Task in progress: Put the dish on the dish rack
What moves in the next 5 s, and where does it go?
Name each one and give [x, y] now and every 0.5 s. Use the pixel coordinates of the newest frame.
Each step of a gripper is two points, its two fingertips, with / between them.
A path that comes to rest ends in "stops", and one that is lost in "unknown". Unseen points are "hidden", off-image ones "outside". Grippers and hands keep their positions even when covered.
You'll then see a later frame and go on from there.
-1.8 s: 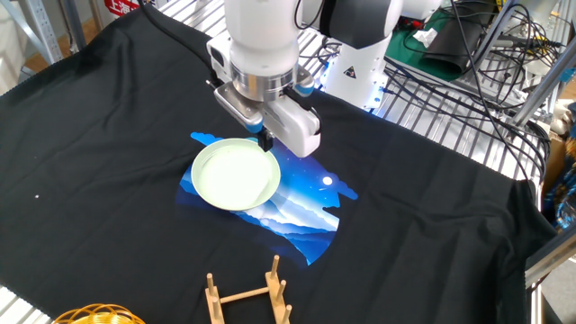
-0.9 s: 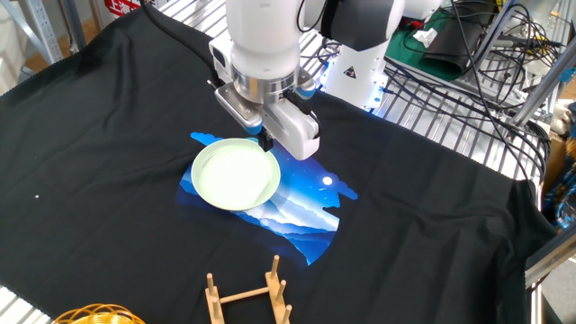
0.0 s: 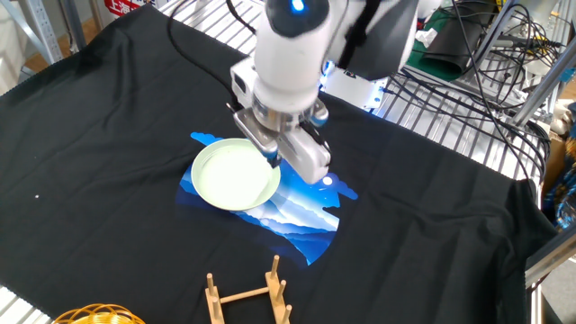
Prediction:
gripper: [274, 164]/[274, 164] [276, 178]/[276, 178] [272, 194]/[272, 194] [267, 202]/[267, 202] [258, 205]/[258, 205] [256, 208]/[256, 208] stops

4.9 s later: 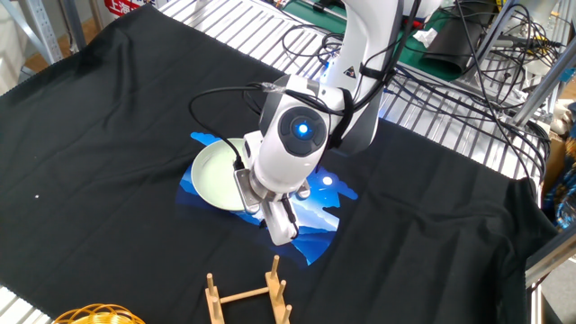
gripper: [257, 210]/[257, 210] [257, 210]/[257, 210] [249, 189]/[261, 226] [248, 188]/[260, 224] [247, 184]/[260, 219] [247, 183]/[259, 219] stops

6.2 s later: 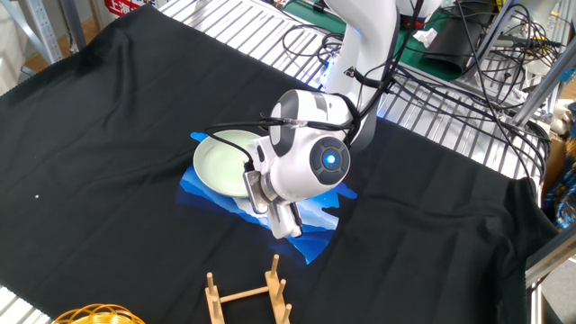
pale green dish: [238, 164] [238, 161] [240, 156] [241, 154] [242, 157] [240, 159] [241, 159] [237, 157] [233, 155] [236, 155] [256, 157]
gripper: [246, 180]/[257, 215] [252, 195]/[252, 196] [254, 187]/[254, 188] [257, 187]/[257, 188] [254, 188]/[254, 189] [250, 185]/[250, 186] [251, 185]/[251, 186] [249, 185]/[249, 186] [245, 184]/[246, 185] [248, 184]/[248, 185] [271, 187]/[271, 188]

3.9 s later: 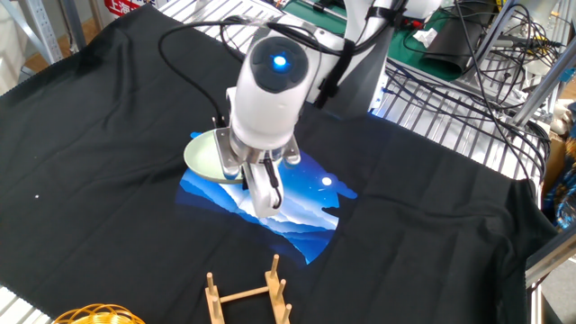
pale green dish: [233, 155] [232, 155] [252, 157] [267, 167] [271, 172] [269, 178] [267, 183] [262, 194] [260, 200] [261, 206] [252, 215]
gripper: [245, 184]/[246, 185] [245, 184]/[245, 185] [262, 185]/[262, 186] [277, 191]/[277, 192] [281, 191]/[281, 192] [280, 193]/[280, 194] [273, 200]/[273, 200] [264, 207]/[264, 208] [258, 212]/[258, 213] [255, 217]/[255, 217] [252, 219]/[252, 219]

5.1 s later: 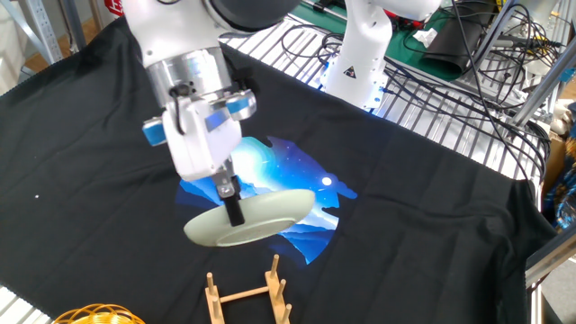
pale green dish: [249, 217] [242, 221] [240, 229] [239, 234] [239, 241] [239, 251] [240, 259] [239, 264] [240, 268] [244, 270] [246, 269]
gripper: [242, 223]/[242, 223] [232, 225]/[232, 225] [229, 228]/[229, 228] [229, 235]/[229, 235] [229, 241]/[229, 242] [229, 253]/[229, 253] [230, 258]/[229, 258] [231, 263]/[230, 264] [233, 269]/[233, 269] [235, 270]/[235, 270] [243, 269]/[243, 269]

